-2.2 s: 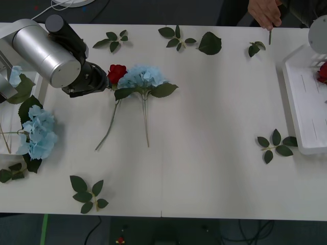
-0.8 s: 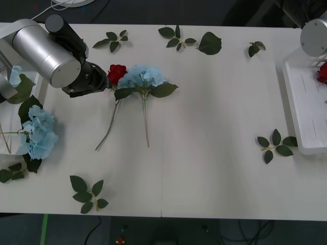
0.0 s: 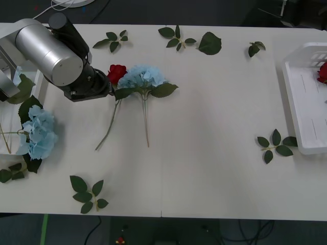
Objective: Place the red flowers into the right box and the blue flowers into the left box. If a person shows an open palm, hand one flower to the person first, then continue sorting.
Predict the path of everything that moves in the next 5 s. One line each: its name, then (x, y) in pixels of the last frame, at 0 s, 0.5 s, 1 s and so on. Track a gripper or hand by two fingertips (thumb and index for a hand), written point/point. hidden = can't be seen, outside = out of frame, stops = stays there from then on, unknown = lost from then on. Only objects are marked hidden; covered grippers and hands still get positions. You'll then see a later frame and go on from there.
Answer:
red rose with long stem: (113, 101) (113, 101) (113, 101) (116, 102) (85, 63) (125, 39) (191, 31) (240, 38) (246, 41) stops
left gripper: (103, 96)/(114, 92) (110, 115)/(123, 113) (112, 110)/(125, 108) (116, 108)/(121, 107) (87, 68)/(91, 66) (131, 29)/(133, 26) (199, 12)/(200, 8) (248, 19)/(248, 14) (255, 20)/(253, 15) stops
right gripper: (255, 14)/(266, 2) (290, 24)/(301, 3) (309, 58)/(324, 33) (319, 85)/(326, 59) (324, 101)/(326, 74) (325, 104)/(326, 77) (325, 102)/(326, 76) (313, 88)/(316, 66) (284, 71)/(290, 55) (260, 69)/(264, 58) (236, 67)/(238, 60)

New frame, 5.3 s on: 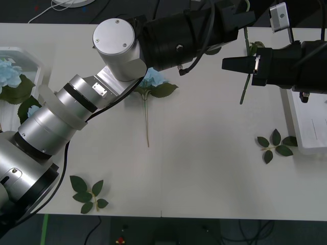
red rose with long stem: (247, 42) (259, 38) (271, 34) (296, 43) hidden hidden hidden hidden hidden hidden hidden
left gripper: (255, 19)/(254, 14) (248, 16)/(249, 9) (241, 13)/(244, 4) (217, 14)/(225, 1) (149, 51)/(171, 33) (126, 85)/(153, 62) (126, 97)/(154, 72) (127, 97)/(156, 75) stops
right gripper: (222, 65)/(222, 62) (233, 59)/(233, 55) (244, 52)/(245, 48) (269, 47)/(270, 43) outside outside outside outside outside outside (311, 78)/(326, 58)
human hand: outside outside outside outside outside (293, 5)/(243, 44) (296, 16)/(243, 52) (294, 26)/(240, 56) (291, 28)/(237, 56) (281, 30)/(231, 55) (271, 30)/(224, 52)

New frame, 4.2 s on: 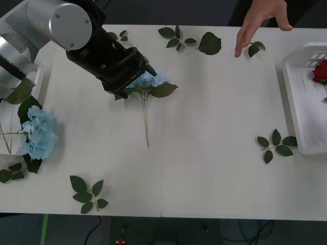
left gripper: (127, 97)/(156, 75) (127, 97)/(156, 75) (127, 97)/(156, 75) (127, 97)/(156, 75) (127, 97)/(156, 75) (127, 98)/(156, 75) (129, 98)/(157, 75) (129, 100)/(157, 80) (122, 108)/(149, 98) (134, 112)/(160, 108) (139, 117)/(164, 117)
right gripper: outside (320, 80)/(326, 59) (302, 77)/(325, 57) (281, 84)/(297, 55) (279, 100)/(291, 65) (279, 100)/(291, 65) (279, 99)/(291, 65) (279, 98)/(290, 64) (279, 98)/(290, 64) stops
human hand: (291, 29)/(237, 56) (275, 31)/(227, 54) (270, 29)/(223, 51) (269, 26)/(220, 48) (271, 26)/(221, 49) (270, 26)/(221, 49) (269, 27)/(220, 49) (268, 28)/(219, 50) (267, 28)/(218, 50) (268, 30)/(219, 51) (274, 31)/(225, 53)

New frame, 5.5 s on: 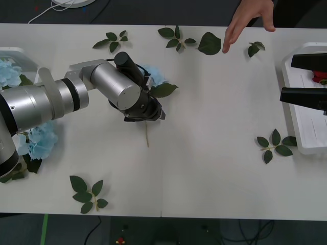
blue hydrangea: (145, 94) (146, 94) (148, 90) (150, 68) (156, 35) (169, 8) (202, 8) (213, 9) stops
left gripper: (139, 117)/(164, 117) (142, 113)/(149, 112) (142, 108)/(146, 107) (146, 92)/(150, 91) outside outside outside outside outside outside outside
human hand: (274, 31)/(225, 52) (270, 29)/(222, 51) (269, 28)/(220, 50) (269, 28)/(220, 49) (268, 27)/(219, 49) (266, 26)/(218, 48) (263, 27)/(215, 48) (256, 27)/(212, 47) (244, 23)/(204, 43) (240, 18)/(203, 38) (221, 0)/(199, 20)

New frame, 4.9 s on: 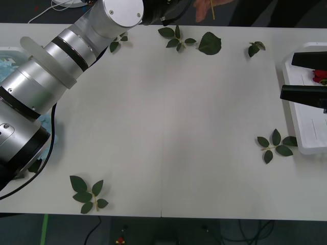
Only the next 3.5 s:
human hand: (225, 1)/(199, 21) (213, 1)/(198, 16) (210, 2)/(198, 16) (208, 2)/(196, 15) outside outside outside outside

